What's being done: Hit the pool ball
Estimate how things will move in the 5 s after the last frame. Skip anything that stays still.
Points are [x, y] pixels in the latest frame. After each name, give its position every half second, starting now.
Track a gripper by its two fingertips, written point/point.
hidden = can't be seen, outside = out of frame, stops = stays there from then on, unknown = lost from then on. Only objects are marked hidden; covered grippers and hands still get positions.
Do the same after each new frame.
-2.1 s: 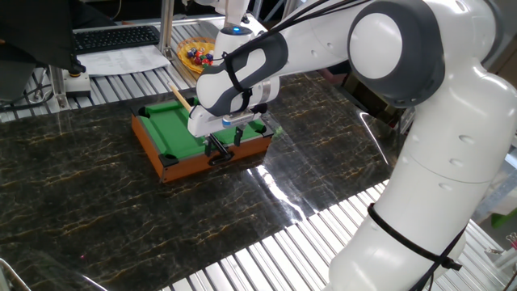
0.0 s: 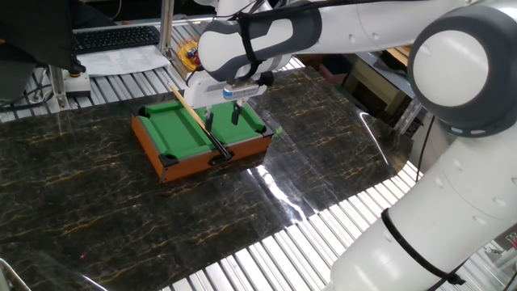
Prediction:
gripper: [235, 127]/[207, 135] [235, 127]/[207, 135] [230, 127]/[212, 132] [223, 127]/[223, 127] [224, 126]/[224, 126] [223, 121]/[223, 121] [222, 99]/[222, 99] [231, 83]/[231, 83] [230, 94]/[230, 94] [232, 95]/[232, 95] [235, 93]/[235, 93]

